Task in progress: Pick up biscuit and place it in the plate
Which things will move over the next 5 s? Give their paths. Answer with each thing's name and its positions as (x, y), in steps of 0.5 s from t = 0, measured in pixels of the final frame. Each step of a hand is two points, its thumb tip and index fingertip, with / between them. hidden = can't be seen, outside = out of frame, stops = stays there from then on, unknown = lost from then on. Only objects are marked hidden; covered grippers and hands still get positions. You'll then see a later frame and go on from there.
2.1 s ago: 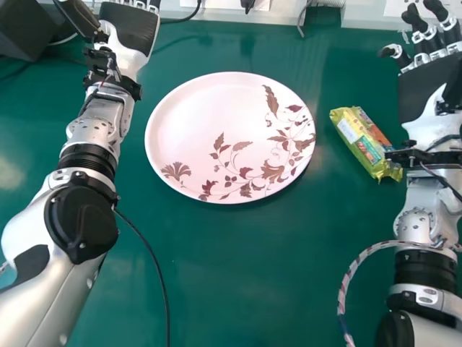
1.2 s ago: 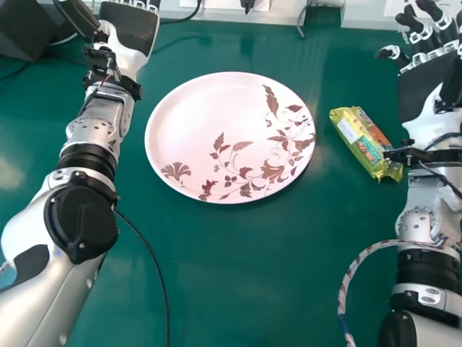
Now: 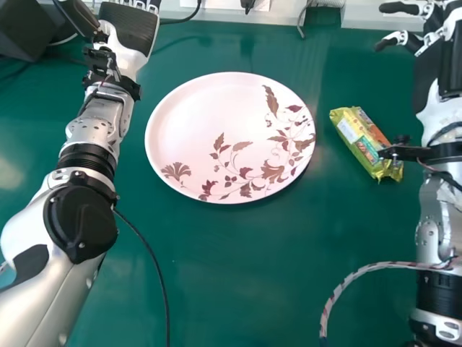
right robot hand: (449, 2)/(397, 0) (429, 1)/(380, 5) (400, 3)/(366, 13) (380, 10)/(355, 23) (363, 22)/(352, 32) (350, 37)/(355, 35) (331, 53)/(368, 20) (319, 67)/(374, 22) (315, 75)/(377, 28) (314, 81)/(377, 39) (318, 87)/(378, 50)

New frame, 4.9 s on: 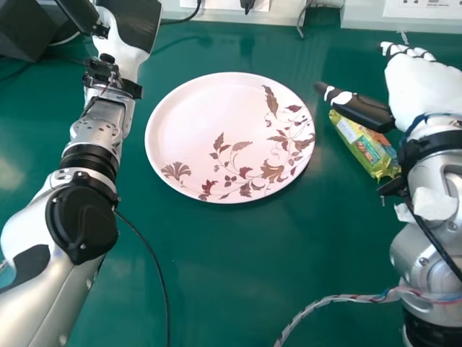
yellow-green biscuit packet: (366, 143) (366, 143) (366, 143) (366, 143) (366, 143) (366, 143) (366, 143) (367, 145) (371, 148) (374, 150) (377, 153)
right robot hand: (317, 85)/(378, 47) (321, 95)/(378, 64) (323, 105)/(376, 82) (327, 118)/(376, 96) (326, 130)/(369, 106) (325, 142)/(362, 114) (325, 146)/(362, 117) (329, 149)/(367, 122) (340, 151)/(373, 128) (350, 153)/(380, 134) (357, 154)/(384, 139)

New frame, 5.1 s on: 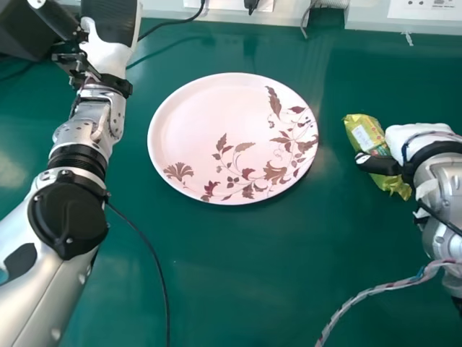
yellow-green biscuit packet: (378, 154) (376, 158) (377, 155) (376, 143) (380, 129) (380, 115) (372, 99) (363, 83) (355, 67) (348, 55) (336, 56)
right robot hand: (357, 155)/(385, 140) (356, 159)/(383, 143) (355, 155)/(385, 139) (355, 141)/(388, 127) (358, 127)/(395, 110) (358, 113)/(396, 94) (350, 97)/(389, 75) (341, 82)/(382, 57) (332, 69)/(375, 39) (324, 57)/(370, 26) (313, 61)/(357, 28)

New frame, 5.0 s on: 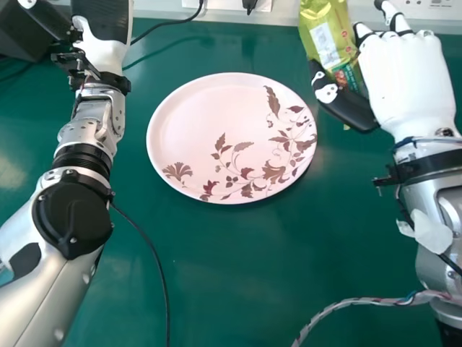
yellow-green biscuit packet: (336, 56) (308, 62) (287, 67) (266, 71) (253, 74) (248, 90) (253, 103) (255, 113) (255, 118) (255, 122) (257, 125)
right robot hand: (313, 61)/(357, 28) (286, 67)/(320, 30) (265, 72)/(295, 35) (245, 77)/(270, 40) (234, 83)/(257, 47) (232, 95)/(255, 64) (237, 107)/(259, 80) (240, 117)/(261, 91) (240, 122)/(260, 97) (240, 126)/(260, 102) (242, 129)/(262, 106)

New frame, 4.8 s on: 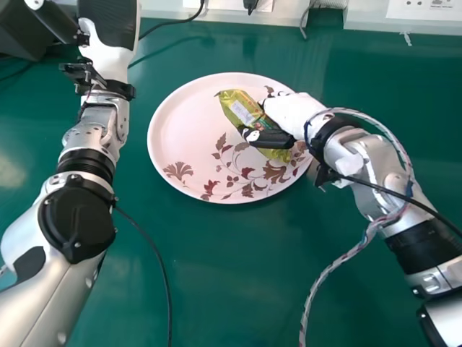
yellow-green biscuit packet: (256, 125) (260, 126) (258, 137) (253, 142) stops
right robot hand: (240, 129)/(260, 106) (243, 129)/(265, 107) (240, 135)/(262, 116) (236, 144)/(256, 115) (234, 148)/(254, 109) (232, 147)/(252, 101) (228, 140)/(249, 92) (224, 131)/(244, 80) (226, 106)/(253, 47) (240, 79)/(266, 20) (266, 61)/(289, 6)

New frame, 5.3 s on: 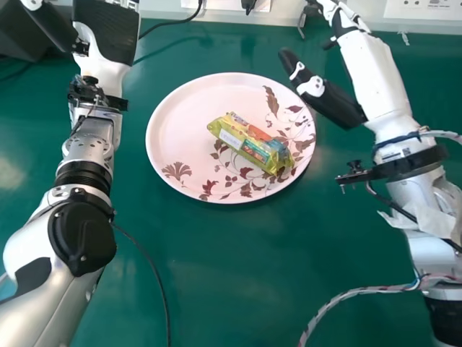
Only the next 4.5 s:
right robot hand: (282, 51)/(305, 0) (318, 28)/(325, 0) (352, 8)/(346, 0) (375, 2)/(361, 0) (399, 0)/(377, 0) (424, 1)/(391, 0) (443, 2)/(398, 0) (461, 4)/(406, 0) (461, 4)/(411, 0) outside

